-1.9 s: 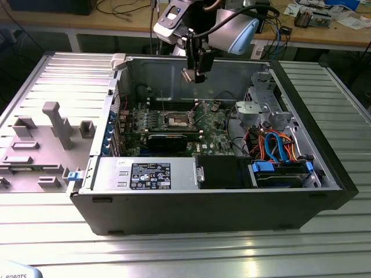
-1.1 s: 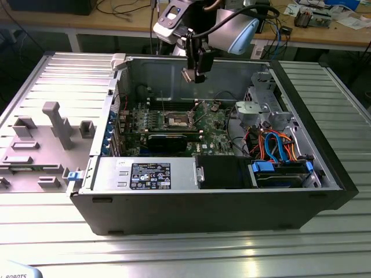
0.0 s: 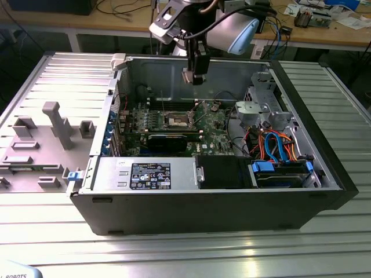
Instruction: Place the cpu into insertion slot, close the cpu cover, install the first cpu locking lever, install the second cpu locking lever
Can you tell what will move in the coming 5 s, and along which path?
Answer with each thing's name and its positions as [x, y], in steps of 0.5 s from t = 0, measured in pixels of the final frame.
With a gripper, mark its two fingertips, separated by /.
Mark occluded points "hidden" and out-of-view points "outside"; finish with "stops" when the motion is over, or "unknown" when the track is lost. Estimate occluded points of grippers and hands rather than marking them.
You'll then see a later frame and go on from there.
gripper: [196, 83]/[193, 72] [195, 85]/[192, 74] [195, 85]/[192, 74] [195, 85]/[192, 74] [195, 85]/[192, 74] [194, 86]/[192, 75] [194, 88]/[192, 77] stops

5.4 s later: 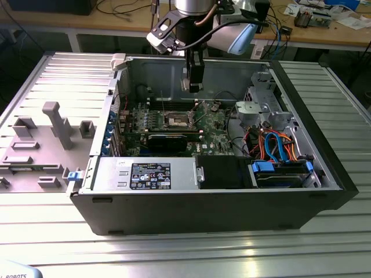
silver CPU chip: [192, 85] [192, 86] [192, 87] [191, 88] [191, 89] [191, 90] stops
gripper: [193, 91]/[191, 80] [193, 92]/[191, 81] [193, 93]/[191, 82] [193, 95]/[191, 84] [193, 96]/[191, 85] [192, 99]/[191, 88] stops

